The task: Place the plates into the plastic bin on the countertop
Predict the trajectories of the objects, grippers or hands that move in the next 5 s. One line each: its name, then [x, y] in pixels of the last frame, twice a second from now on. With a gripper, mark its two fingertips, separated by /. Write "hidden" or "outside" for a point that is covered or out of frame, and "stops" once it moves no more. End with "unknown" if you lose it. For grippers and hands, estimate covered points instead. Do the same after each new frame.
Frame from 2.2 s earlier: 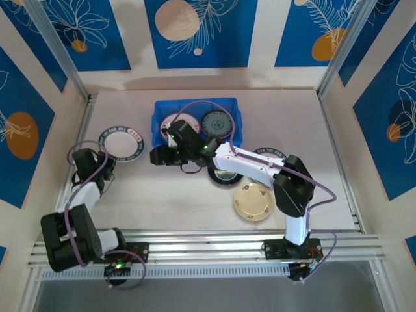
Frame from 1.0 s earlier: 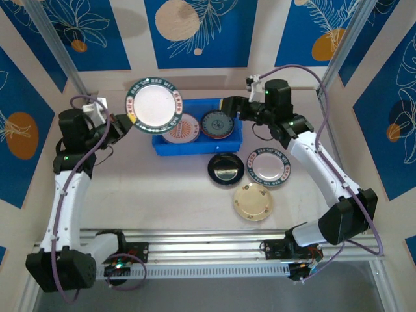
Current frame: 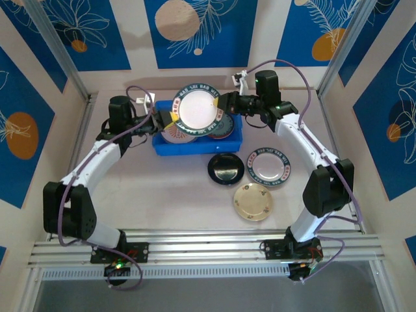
white plate with green rim: [198, 110] [198, 107] [192, 114] [180, 119] [179, 123] [179, 125] stops
robot's left gripper: [177, 119]/[177, 118] [169, 119]/[178, 108] [160, 116]/[171, 105] [156, 122]/[168, 112] [156, 124]/[168, 114] [156, 125]/[168, 115] [156, 127]/[168, 116] [157, 129]/[171, 119] [169, 135]/[189, 133] [179, 150]/[199, 151] [192, 172]/[205, 169]
robot's right gripper: [215, 103]/[216, 103] [215, 100]/[216, 100] [206, 110]/[207, 110] [195, 114]/[195, 115] [192, 119]/[193, 119] [188, 118]/[195, 120] [191, 120]/[202, 122] [195, 118]/[205, 119] [205, 119]/[216, 120] [220, 136]/[231, 136] [236, 139]/[246, 142]

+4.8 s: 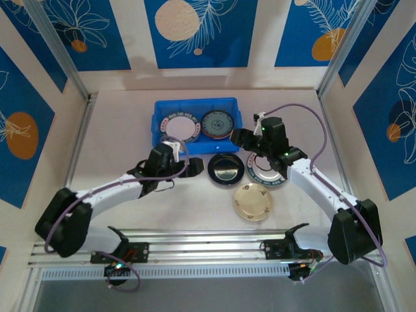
black plate: [226, 169] [226, 169] [226, 169] [226, 169] [224, 165] [222, 162] [219, 160] [215, 159] [212, 153] [210, 132] [211, 118]
robot's left gripper: [186, 166]/[203, 164] [200, 172]/[209, 169] [207, 173]/[212, 170] [209, 173]/[213, 171] [212, 172]/[215, 171] [210, 171]/[210, 171] [199, 159]/[199, 159] [193, 158]/[199, 156] [195, 153]/[195, 153] [190, 127]/[191, 127] [193, 119]/[194, 118]
robot's right gripper: [233, 135]/[244, 137] [239, 140]/[247, 144] [241, 139]/[249, 144] [242, 140]/[249, 145] [242, 140]/[249, 145] [241, 145]/[248, 148] [232, 152]/[239, 154] [228, 155]/[229, 155] [226, 152]/[227, 152] [253, 132]/[259, 136] [261, 135]/[266, 140]

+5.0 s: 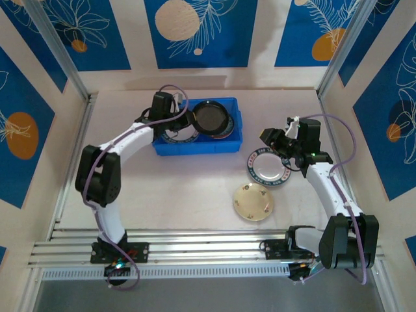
black plate: [211, 118] [212, 120] [214, 117] [217, 120] stops
robot's left gripper: [193, 119]/[194, 118] [197, 121]/[197, 121] [200, 118]/[200, 118] [203, 120]/[204, 120] [201, 120]/[207, 116] [199, 119]/[209, 115] [197, 120]/[209, 117] [204, 118]/[211, 116] [204, 122]/[211, 120] [208, 111]/[217, 109] [224, 165]/[233, 168]
robot's right gripper: [261, 135]/[266, 140] [261, 136]/[266, 141] [260, 138]/[265, 143] [260, 138]/[265, 144] [260, 139]/[265, 144] [255, 141]/[261, 145] [255, 142]/[262, 146] [254, 141]/[261, 145] [253, 141]/[260, 144] [258, 140]/[264, 144] [261, 144]/[267, 148]

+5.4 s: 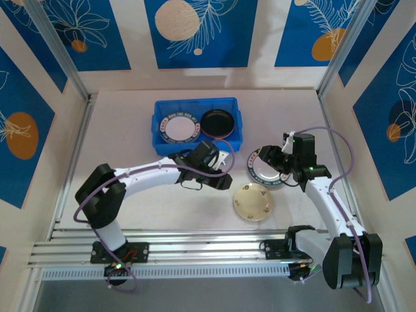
cream floral plate: [253, 201] [253, 201] [253, 201] [254, 202] [254, 203] [235, 176] [227, 167] [223, 161] [217, 146] [215, 134] [212, 122]
robot's left gripper: [221, 181]/[230, 185] [229, 192]/[236, 194] [234, 192]/[239, 193] [235, 193]/[239, 194] [240, 193]/[240, 193] [212, 168]/[212, 168] [209, 164]/[209, 164] [205, 159]/[209, 158] [202, 142]/[202, 141] [196, 125]/[197, 125] [198, 121]/[198, 121]
robot's right gripper: [261, 153]/[267, 157] [259, 159]/[265, 163] [259, 159]/[265, 163] [259, 159]/[265, 163] [259, 159]/[265, 163] [253, 158]/[262, 163] [243, 161]/[246, 162] [238, 156]/[238, 156] [242, 138]/[248, 142] [252, 131]/[258, 136] [255, 131]/[261, 136]

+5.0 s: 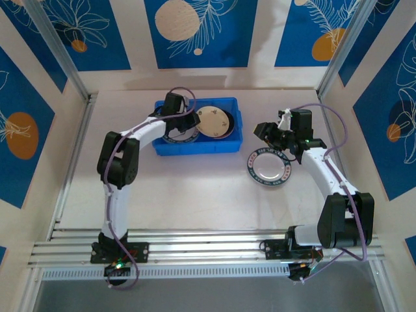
robot's left gripper: [198, 121]/[198, 121] [201, 119]/[201, 118] [199, 120]/[205, 117] [198, 119]/[207, 117] [200, 118]/[209, 116] [214, 110]/[224, 110] [221, 149]/[230, 148] [226, 151]/[234, 150] [227, 156]/[235, 155] stops
robot's right gripper: [255, 131]/[261, 136] [255, 131]/[260, 136] [253, 132]/[259, 137] [255, 134]/[261, 138] [264, 137]/[270, 142] [283, 151]/[288, 157] [286, 172]/[290, 180] [284, 178]/[288, 184] [281, 178]/[285, 184] [279, 180]/[282, 185] [281, 177]/[282, 178]

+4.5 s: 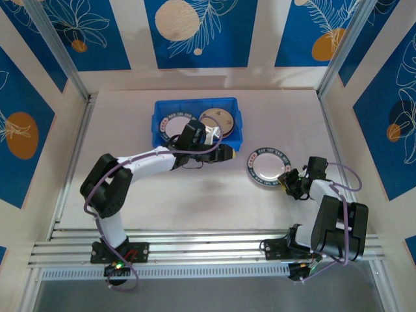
white plate with green rim: [268, 167] [268, 164] [269, 160] [261, 156] [235, 154] [227, 151] [223, 145] [213, 127] [196, 122] [184, 123] [180, 124]
robot's left gripper: [228, 158]/[235, 156] [228, 158]/[235, 157] [225, 158]/[232, 157] [215, 148]/[224, 146] [212, 147]/[219, 144] [211, 146]/[211, 145] [207, 143]/[207, 143] [174, 145]/[189, 140] [160, 150]/[178, 146] [160, 153]/[178, 149] [159, 155]/[176, 150]
robot's right gripper: [279, 180]/[282, 185] [282, 177]/[282, 178] [285, 174]/[286, 175] [282, 164]/[282, 164] [257, 161]/[257, 161] [249, 156]/[249, 156] [245, 145]/[245, 145] [233, 123]/[234, 123] [213, 117]/[213, 117] [202, 118]/[203, 118] [195, 120]/[196, 121]

